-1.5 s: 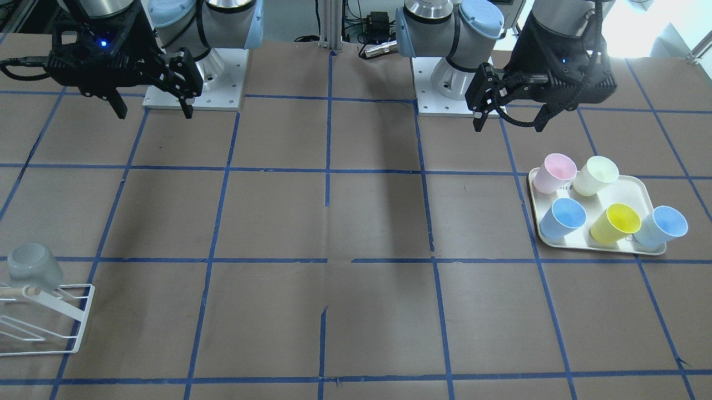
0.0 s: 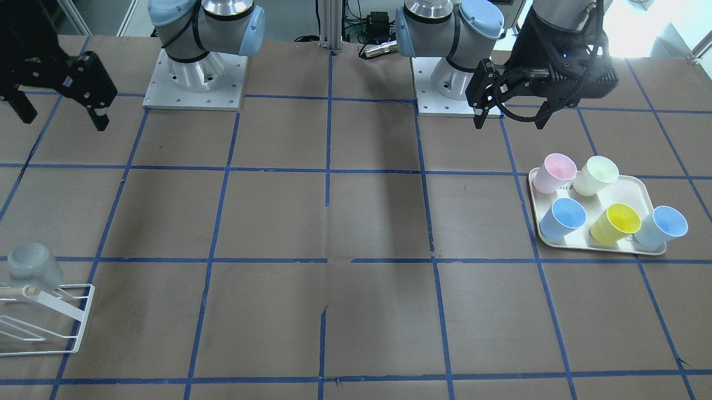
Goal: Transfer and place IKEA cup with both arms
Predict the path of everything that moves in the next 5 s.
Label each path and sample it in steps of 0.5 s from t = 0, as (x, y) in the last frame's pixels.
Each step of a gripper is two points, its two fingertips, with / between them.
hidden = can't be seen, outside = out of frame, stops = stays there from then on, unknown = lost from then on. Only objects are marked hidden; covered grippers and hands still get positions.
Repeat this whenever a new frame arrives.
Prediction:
grey plastic cup: (34, 268) (34, 268) (34, 268) (34, 268) (34, 268) (34, 268) (34, 268) (33, 265) (19, 233) (55, 190) (92, 150)
robot's right gripper: (100, 129)/(33, 123) (53, 205)/outside (52, 241)/outside (60, 246)/(1, 245) (61, 250)/(4, 249) (62, 259)/(5, 257) (59, 261)/(11, 260) (45, 258)/(4, 256) (26, 219)/outside (46, 158)/(0, 156) (110, 137)/(69, 138)

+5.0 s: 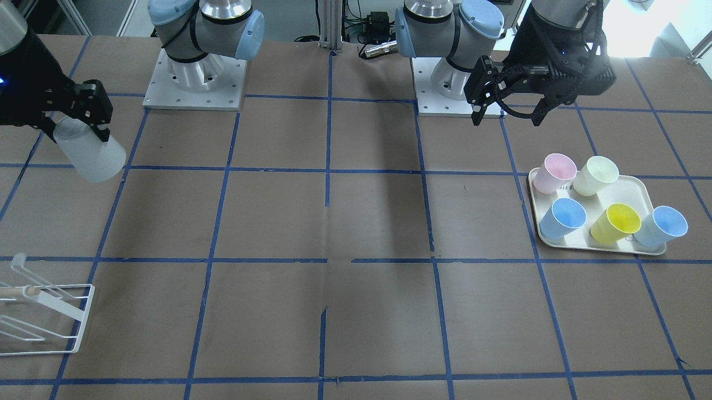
grey plastic cup: (89, 150) (139, 148) (189, 147) (230, 125) (269, 97) (300, 76) (312, 69) (321, 67) (330, 66) stops
robot's left gripper: (531, 122)/(477, 122) (540, 108)/(492, 104) (536, 123)/(501, 112) (469, 142)/(453, 125) (397, 137)/(391, 113) (359, 129)/(363, 104) (347, 124)/(360, 98) (325, 109)/(334, 81) (323, 102)/(333, 73) (329, 106)/(340, 79) (332, 108)/(338, 92)
robot's right gripper: (106, 137)/(65, 139) (167, 133)/(127, 135) (201, 132)/(165, 139) (236, 109)/(213, 122) (273, 73)/(263, 93) (288, 57)/(284, 78) (300, 51)/(296, 72) (319, 45)/(312, 66) (321, 48)/(313, 69) stops

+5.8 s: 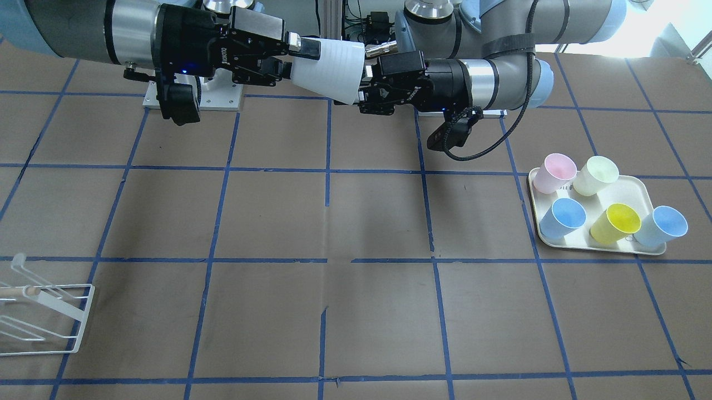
grey plastic cup: (329, 69) (329, 68) (329, 67) (338, 80) (355, 105) (373, 130) (429, 144) (484, 157) (540, 170) (580, 162) (620, 151)
robot's left gripper: (331, 96)/(338, 78) (333, 88)/(333, 86) (333, 88)/(333, 86) (339, 95)/(340, 94) (364, 117)/(365, 117) (385, 143)/(384, 142) (445, 173)/(444, 173) (517, 171)/(516, 172) (562, 172)/(560, 172) (615, 168)/(614, 168) (664, 145)/(663, 145)
robot's right gripper: (319, 52)/(311, 72) (319, 53)/(310, 73) (313, 45)/(303, 74) (274, 67)/(259, 92) (224, 107)/(189, 118) (188, 116)/(136, 114) (191, 117)/(135, 109) (191, 119)/(134, 110) (189, 114)/(132, 105) (191, 112)/(133, 103) (197, 112)/(140, 104)

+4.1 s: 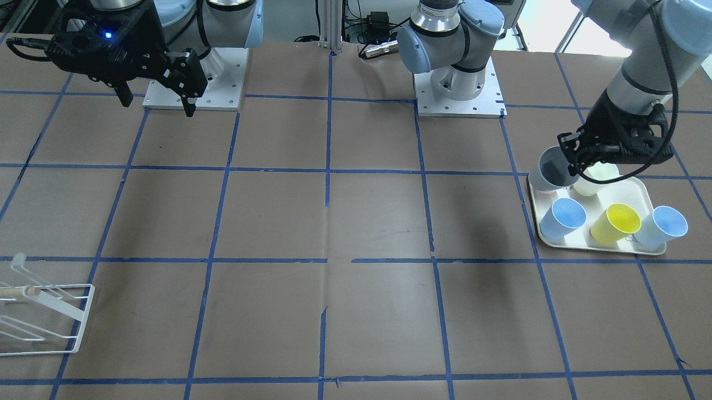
grey plastic cup: (552, 170) (592, 159) (632, 148) (660, 144) (651, 159) (647, 168) (645, 173) (643, 177) stops
robot's left gripper: (575, 172)/(573, 172) (632, 161)/(630, 161) (673, 139)/(672, 139) (681, 147)/(680, 147) (671, 163)/(670, 162) (665, 177)/(664, 177) (665, 181)/(664, 181) (662, 182)/(660, 181) (660, 184)/(659, 183) (667, 186)/(651, 179) (704, 181)/(671, 170)

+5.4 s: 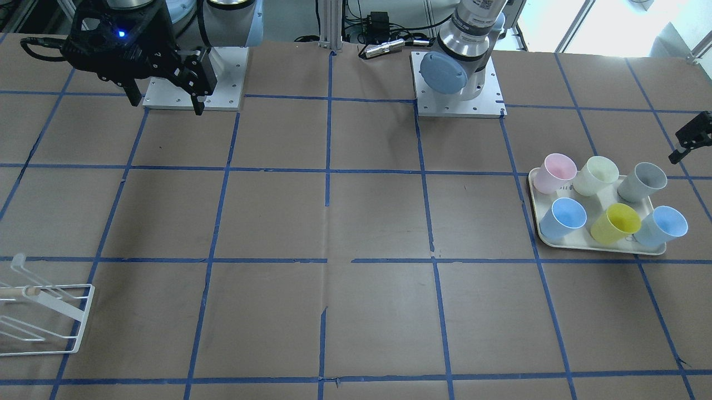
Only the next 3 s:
robot's left gripper: outside/(672, 162) (653, 150)/(607, 145) (558, 132)/(508, 132) (513, 115)/(462, 117) (519, 113)/(467, 118) (527, 115)/(474, 121) (527, 117)/(474, 122)
robot's right gripper: (197, 111)/(140, 103) (197, 111)/(140, 103) (197, 112)/(140, 104) (197, 112)/(140, 104) (197, 112)/(140, 104) (201, 113)/(144, 106) (213, 112)/(158, 108)

